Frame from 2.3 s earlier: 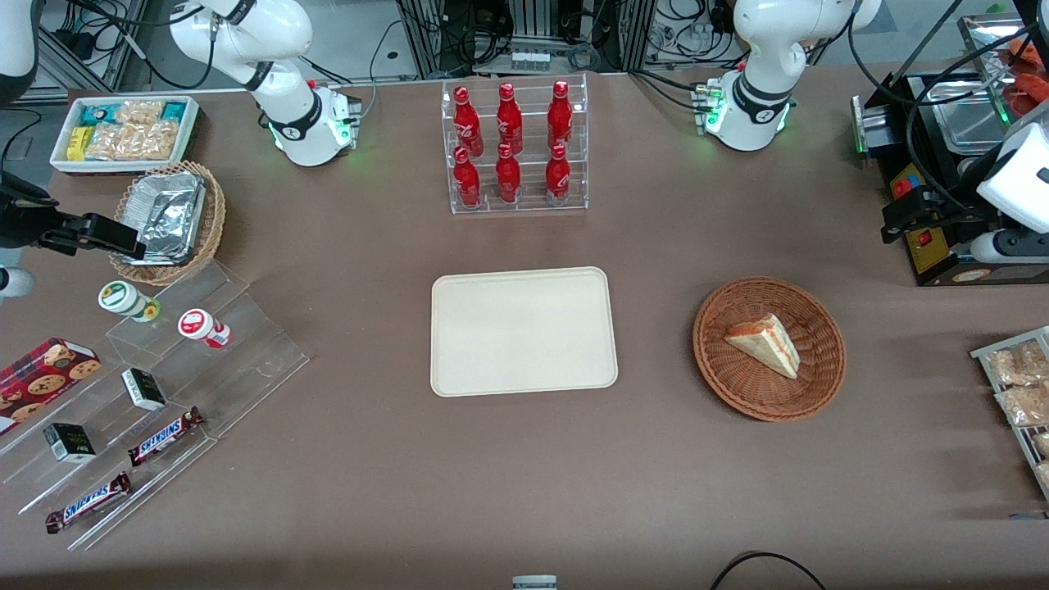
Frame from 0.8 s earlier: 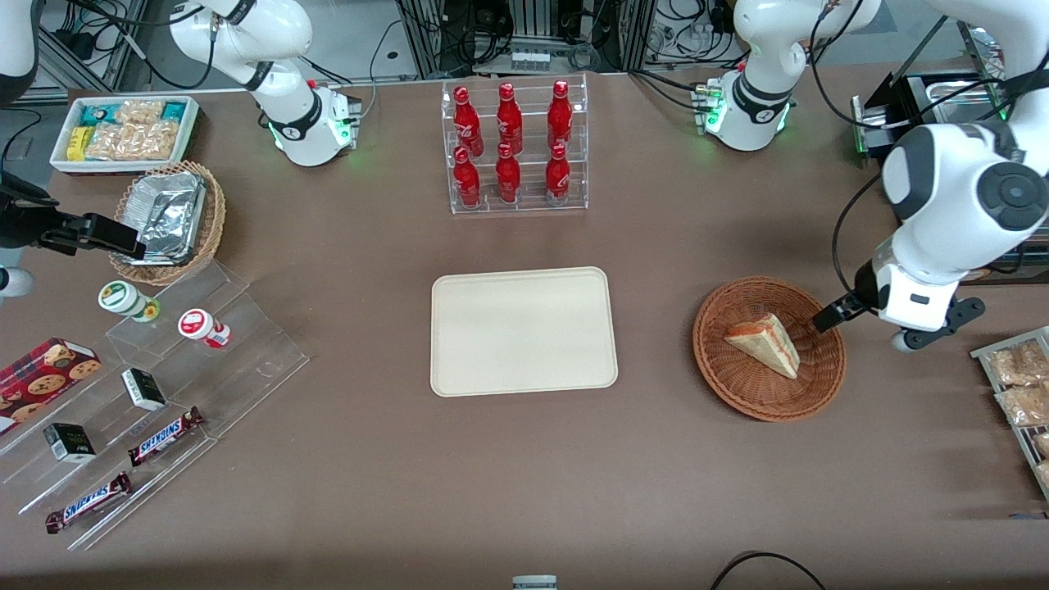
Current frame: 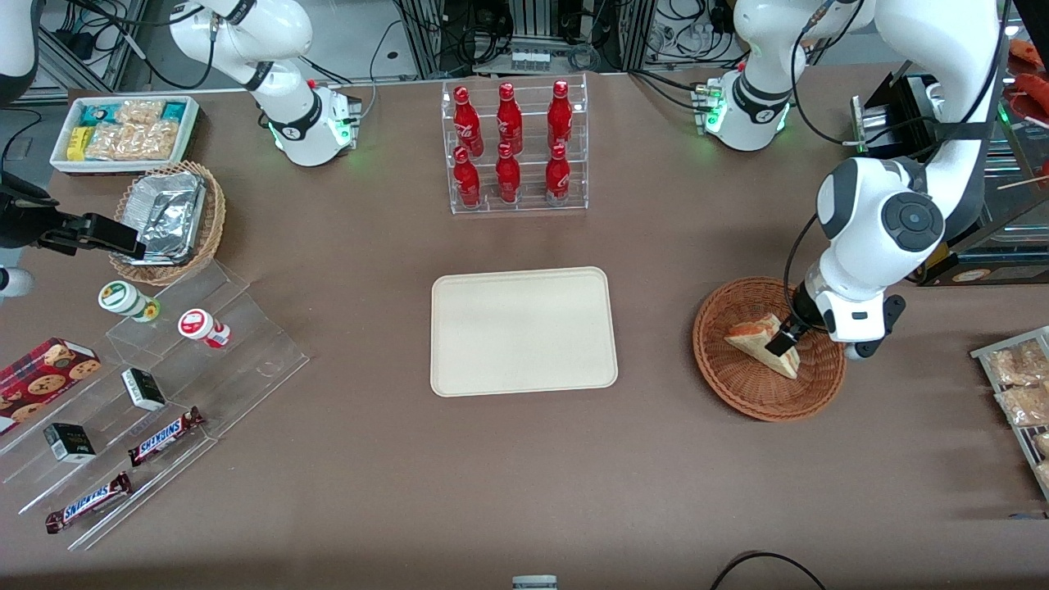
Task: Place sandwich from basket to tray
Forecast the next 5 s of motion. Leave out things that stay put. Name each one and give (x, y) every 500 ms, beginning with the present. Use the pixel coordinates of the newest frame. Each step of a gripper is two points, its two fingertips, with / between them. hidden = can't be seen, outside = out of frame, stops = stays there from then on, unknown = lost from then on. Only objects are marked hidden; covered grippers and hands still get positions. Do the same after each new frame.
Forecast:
triangular sandwich: (765, 344) (765, 344) (765, 344) (765, 344) (765, 344) (766, 345) (767, 341) (712, 349) (639, 354) (570, 357) (540, 351)
gripper: (772, 349)/(797, 315) (767, 348)/(789, 313) (758, 347)/(780, 312) (755, 346)/(777, 311) (751, 349)/(772, 315) (757, 341)/(765, 329) (762, 329)/(767, 323) (700, 329)/(706, 324) (616, 331)/(623, 328) (558, 330)/(566, 328) (533, 329)/(540, 328)

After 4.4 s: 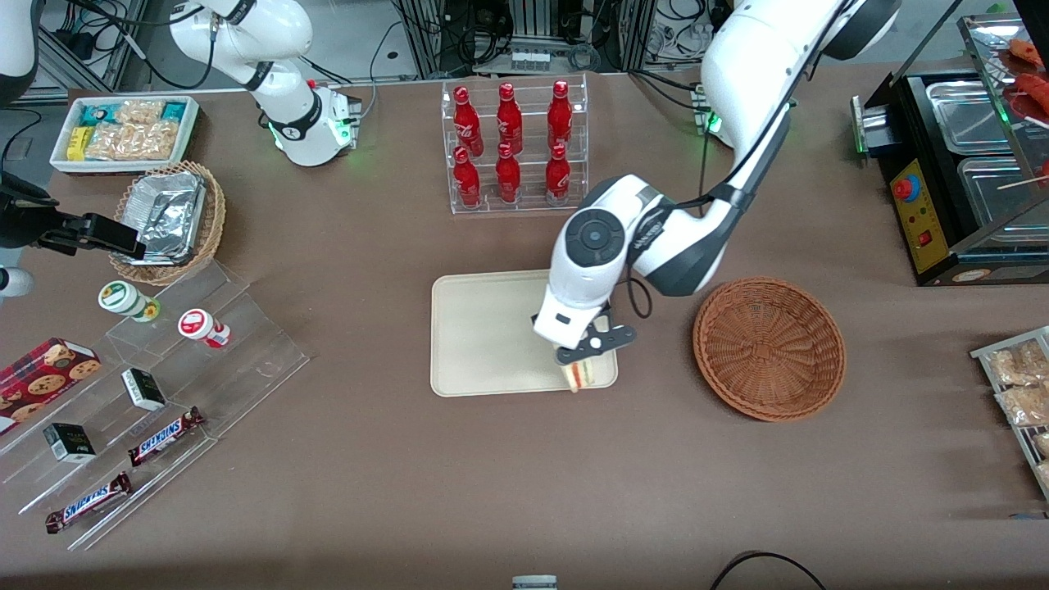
triangular sandwich: (574, 357) (543, 352) (529, 344) (522, 340) stops
gripper: (563, 330)/(570, 328) (534, 330)/(541, 329) (525, 321)/(532, 320) (519, 319)/(528, 319) (504, 319)/(543, 317) (497, 323)/(543, 320) (567, 326)/(619, 309) (678, 309)/(734, 289) (772, 282)/(833, 268) (838, 258)/(905, 251) (883, 244)/(953, 239)

